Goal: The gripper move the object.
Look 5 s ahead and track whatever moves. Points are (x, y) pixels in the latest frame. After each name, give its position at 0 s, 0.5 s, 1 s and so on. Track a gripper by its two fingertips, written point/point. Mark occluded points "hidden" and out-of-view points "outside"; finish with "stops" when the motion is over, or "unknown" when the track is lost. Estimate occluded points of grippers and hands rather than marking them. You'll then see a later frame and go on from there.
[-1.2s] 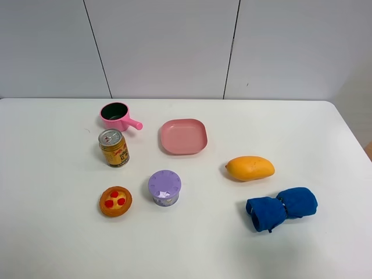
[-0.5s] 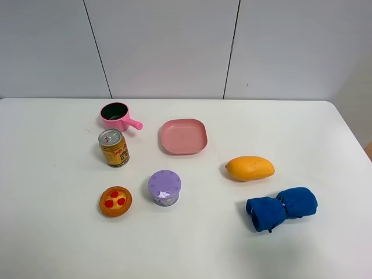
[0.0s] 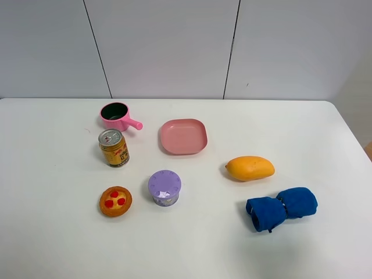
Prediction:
gold drink can: (114, 148) (114, 148) (114, 148) (114, 148) (114, 148) (113, 147) (113, 146) (118, 135) (147, 83) (192, 98) (226, 123)
black robot gripper: outside outside outside outside (107, 134)/(109, 113) (112, 141)/(112, 123) (117, 148)/(115, 133) (127, 142)/(124, 131) (156, 90)/(154, 78) (203, 105)/(195, 96) (238, 133)/(226, 125)

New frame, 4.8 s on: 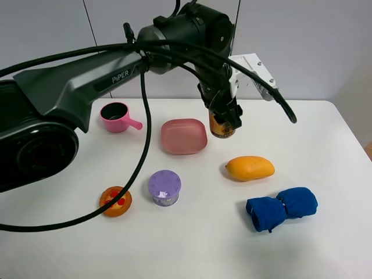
gold drink can: (222, 119) (233, 129) (237, 133) (233, 136) stops
black robot gripper: (235, 127)/(223, 120) (241, 142)/(232, 133) (242, 148)/(235, 137) (238, 153)/(234, 141) (238, 152)/(233, 140) (239, 138)/(230, 127) (186, 22)/(171, 17) outside outside outside outside

